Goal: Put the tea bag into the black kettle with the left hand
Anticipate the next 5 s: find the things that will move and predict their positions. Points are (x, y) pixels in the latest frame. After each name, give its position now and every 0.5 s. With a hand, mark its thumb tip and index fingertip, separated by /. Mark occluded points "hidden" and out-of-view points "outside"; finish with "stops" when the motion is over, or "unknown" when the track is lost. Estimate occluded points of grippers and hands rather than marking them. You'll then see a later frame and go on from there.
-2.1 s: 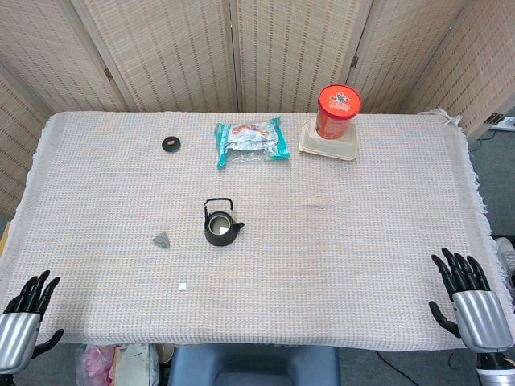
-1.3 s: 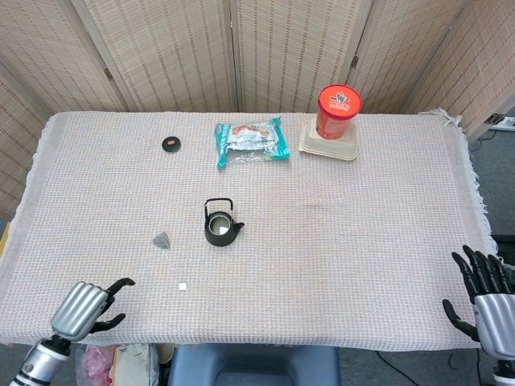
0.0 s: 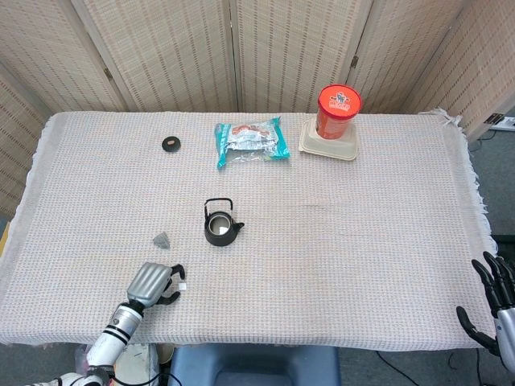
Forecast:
grey pyramid tea bag: (162, 240) (162, 240) (162, 240) (162, 240) (162, 240) (162, 240) (162, 241) (187, 251) (215, 258) (216, 236) (222, 223)
left robot hand: (179, 293)/(183, 278) (179, 291)/(183, 280) (179, 293)/(183, 281) (182, 293)/(185, 282) (184, 290)/(187, 282) (184, 287)/(185, 282) (180, 278)/(181, 274) (188, 254)/(189, 249) (209, 229)/(211, 224) (227, 212)/(231, 207) (227, 200)/(230, 194)
right robot hand: (459, 308)/(473, 261) (457, 309)/(471, 261) (456, 309)/(469, 261) (455, 310)/(468, 263) (455, 310)/(468, 263) (456, 310)/(468, 263) (457, 309)/(471, 262) (460, 307)/(474, 259) (464, 303)/(479, 255) (471, 297)/(490, 249) (473, 294)/(494, 245)

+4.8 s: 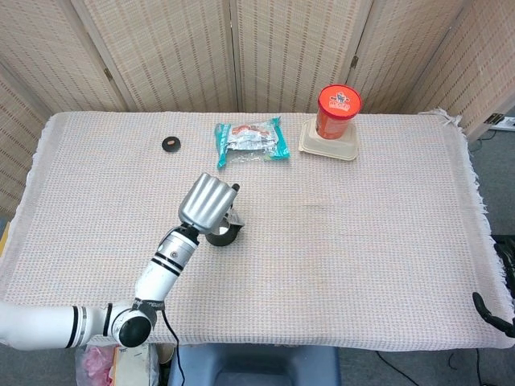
grey pyramid tea bag: (233, 218) (211, 227) (217, 223) stops
left robot hand: (230, 201)/(234, 195) (223, 200)/(226, 194) (223, 210)/(227, 205) (216, 237)/(222, 229) (204, 251)/(215, 231) (192, 255)/(208, 218) (208, 263)/(224, 231) (215, 254)/(232, 226) (209, 248)/(224, 223) (206, 247)/(222, 222) (202, 249)/(218, 224)
right robot hand: (475, 294)/(496, 245) (472, 294)/(493, 246) (473, 297)/(494, 248) (467, 300)/(485, 252) (462, 303)/(477, 256) (460, 306)/(475, 258) (461, 308)/(476, 260) (464, 304)/(478, 256) (460, 302)/(473, 254) (458, 302)/(471, 254) (455, 302)/(467, 254)

